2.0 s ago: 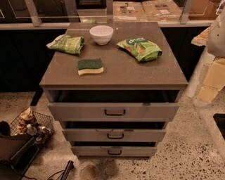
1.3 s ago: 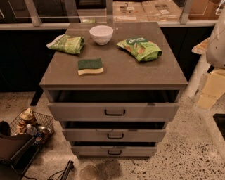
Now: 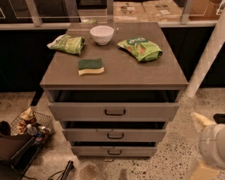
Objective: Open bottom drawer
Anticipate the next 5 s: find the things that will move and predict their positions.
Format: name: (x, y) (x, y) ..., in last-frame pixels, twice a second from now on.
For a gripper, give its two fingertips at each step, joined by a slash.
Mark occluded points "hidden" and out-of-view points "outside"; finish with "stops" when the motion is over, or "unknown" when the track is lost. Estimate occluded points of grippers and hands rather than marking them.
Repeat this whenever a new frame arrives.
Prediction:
robot gripper: (192, 114)/(190, 179) (182, 135)/(183, 179) (181, 136)/(182, 179) (170, 144)/(173, 179) (173, 148)/(176, 179) (176, 148)/(174, 179) (172, 147)/(170, 179) (165, 147)/(165, 179) (160, 145)/(161, 179) (155, 145)/(158, 179) (150, 145)/(155, 179)

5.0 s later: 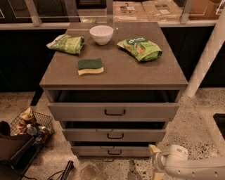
robot gripper: (150, 145)/(155, 179) (149, 147)/(154, 179) (146, 149)/(151, 179) (141, 150)/(147, 179) (137, 149)/(143, 179) (137, 146)/(143, 175) (136, 143)/(142, 171) (136, 143)/(141, 167) (135, 144)/(139, 164) (134, 145)/(137, 160) (134, 145)/(136, 156)

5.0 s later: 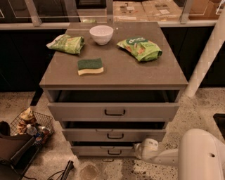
gray drawer with black handle: (114, 149) (114, 149) (114, 149) (114, 150) (114, 151) (114, 152) (114, 153) stops
robot gripper: (134, 145)/(136, 156) (134, 145)/(136, 156) (133, 146)/(136, 157) (133, 146)/(136, 157) (133, 148)/(136, 159) (134, 150)/(137, 160) (135, 153)/(137, 163) (135, 153)/(137, 163) (134, 154)/(137, 163) (134, 155)/(137, 164) (135, 156)/(137, 165)

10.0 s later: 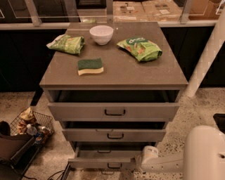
robot gripper: (135, 157)/(137, 165) (135, 152)/(142, 176) (135, 150)/(143, 179) (136, 151)/(145, 179) (138, 155)/(146, 179) (140, 158)/(143, 169) (140, 159)/(142, 166) (140, 157)/(141, 163) (140, 153)/(141, 158) (139, 151)/(140, 155) (137, 151)/(138, 155)

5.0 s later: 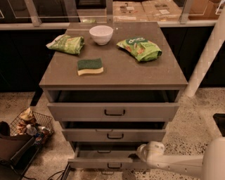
gray drawer with black handle: (114, 156) (114, 156) (114, 156) (114, 156) (114, 159) (114, 161) (114, 163) (114, 166) stops
robot gripper: (137, 151)/(138, 155) (137, 151)/(138, 155) (137, 152)/(138, 155) (136, 154)/(137, 157) (135, 158)/(136, 161) (134, 162)/(135, 166) (134, 167)/(136, 171) (134, 171)/(136, 175) stops

